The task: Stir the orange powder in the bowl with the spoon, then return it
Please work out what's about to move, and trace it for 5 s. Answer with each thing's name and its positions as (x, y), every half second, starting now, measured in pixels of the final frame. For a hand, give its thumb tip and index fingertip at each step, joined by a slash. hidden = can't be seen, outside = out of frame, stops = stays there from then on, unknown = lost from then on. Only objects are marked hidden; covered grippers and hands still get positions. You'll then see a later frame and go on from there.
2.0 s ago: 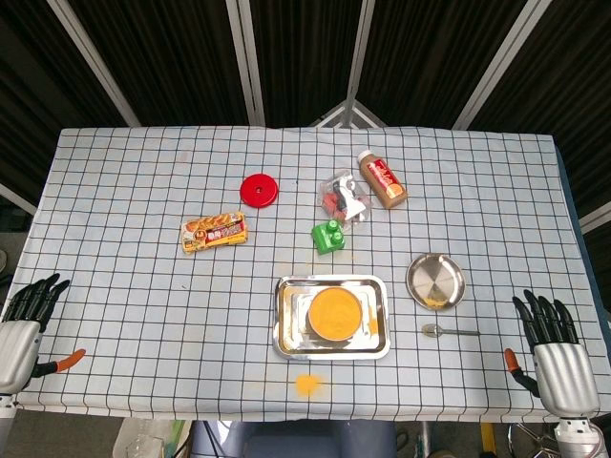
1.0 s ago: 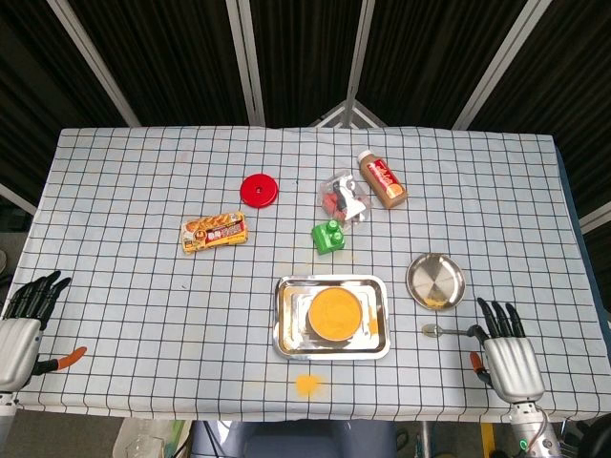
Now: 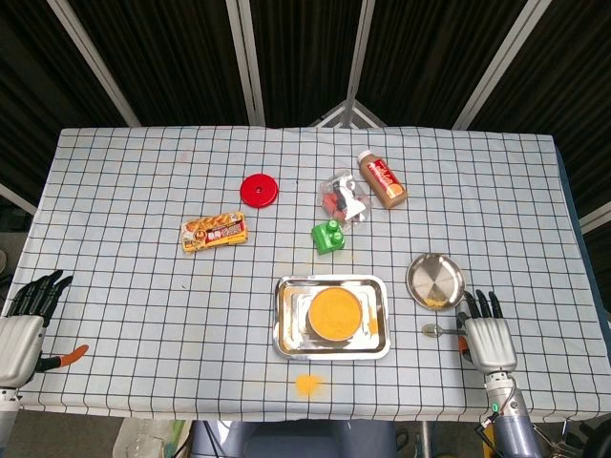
metal spoon: (447, 331) (447, 331) (447, 331) (447, 331) (447, 331) (447, 333) (444, 332) (436, 316) (399, 311) (359, 312) (346, 313)
right robot hand: (461, 337)/(459, 323) (466, 335)/(465, 323) (469, 335)/(468, 323) (471, 335)/(470, 325) (473, 337)/(472, 327) (473, 337)/(473, 331) (469, 333)/(470, 327) (461, 321)/(462, 314) (426, 316)/(426, 307) (385, 317)/(384, 308) (370, 318)/(369, 309)

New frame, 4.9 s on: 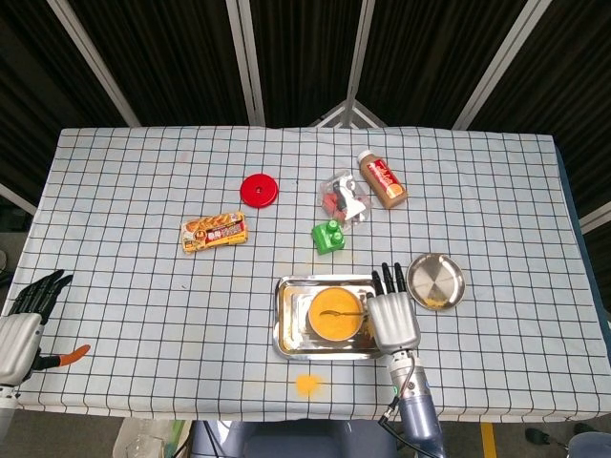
robot's right hand: (375, 292) (377, 296) (377, 296) (371, 296) (373, 292) (368, 294) (371, 305) (371, 306) (371, 308) stops

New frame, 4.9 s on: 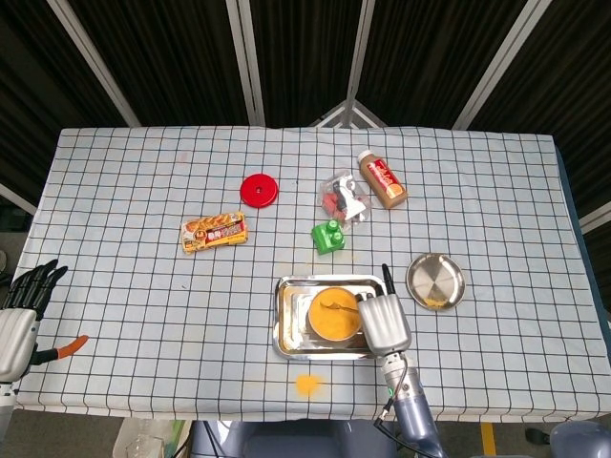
metal spoon: (347, 308) (340, 309) (334, 311) (345, 306) (356, 308) (357, 321) (362, 327) (360, 326) (352, 319) (347, 313) (346, 312)
right robot hand: (364, 315)/(360, 306) (355, 316)/(351, 307) (349, 319)/(345, 310) (358, 316)/(354, 306) (367, 317)/(364, 308) (365, 328)/(362, 319) (368, 333)/(364, 325) (363, 331)/(360, 323) (355, 323)/(351, 314) (350, 315)/(346, 304) (349, 313)/(344, 302)

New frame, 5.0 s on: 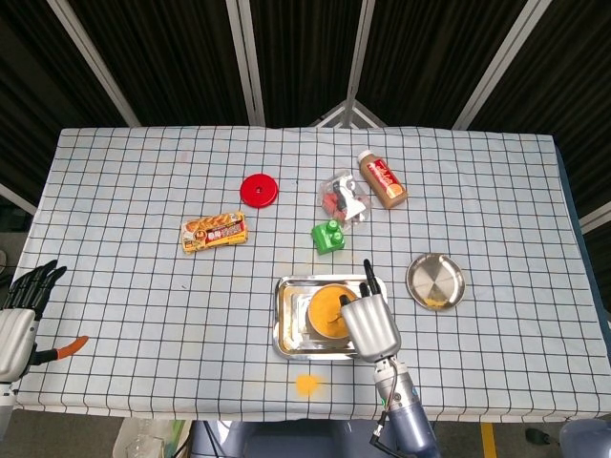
metal spoon: (346, 312) (347, 307) (345, 305) (352, 312) (355, 313) (351, 304) (352, 299) (350, 298) (347, 301) (355, 307) (356, 305)
right robot hand: (349, 313)/(344, 302) (350, 308)/(346, 297) (349, 307)/(344, 295) (356, 313)/(351, 301) (360, 314)/(355, 302) (357, 306)/(352, 294) (357, 301)/(353, 290) (355, 300)/(350, 289) (353, 303)/(348, 292) (362, 309)/(358, 298) (364, 307)/(359, 296)

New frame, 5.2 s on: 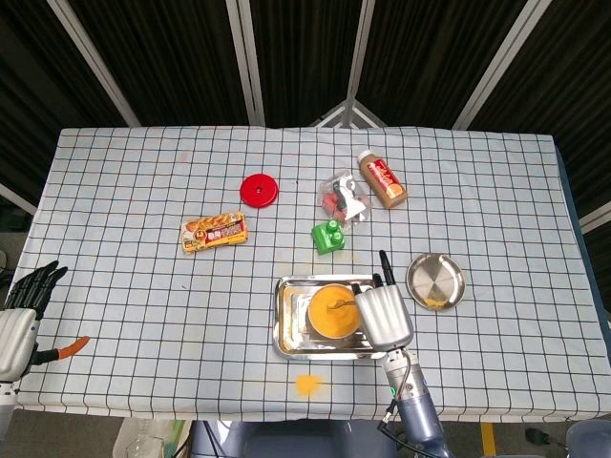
metal spoon: (353, 302) (347, 301) (354, 309) (359, 312) (355, 322) (357, 315) (349, 302) (357, 302) (351, 309) (346, 308) (355, 303)
right robot hand: (362, 304)/(357, 293) (355, 303)/(350, 291) (362, 311)/(358, 301) (367, 314)/(362, 302) (363, 322)/(358, 311) (366, 316)/(361, 305) (358, 303)/(353, 292) (368, 302)/(364, 291) (359, 310)/(354, 300) (350, 311)/(345, 301) (360, 306)/(355, 295)

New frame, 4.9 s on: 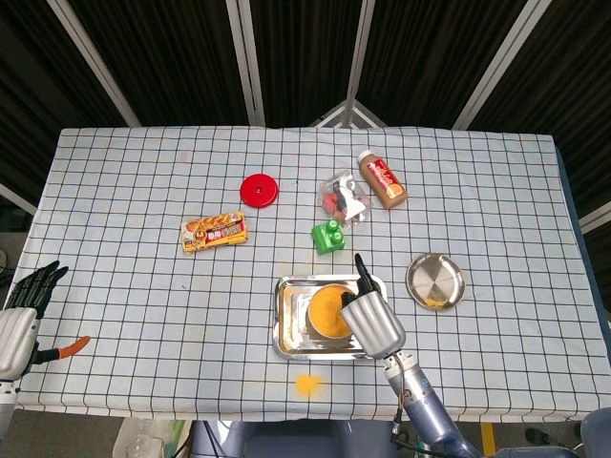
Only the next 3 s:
metal spoon: (347, 308) (390, 281) (437, 282) (446, 289) stops
right robot hand: (350, 311)/(346, 301) (396, 285)/(391, 273) (450, 286)/(450, 276) (460, 292)/(463, 282) (461, 294)/(463, 284) (469, 299)/(471, 270) (473, 301)/(474, 255)

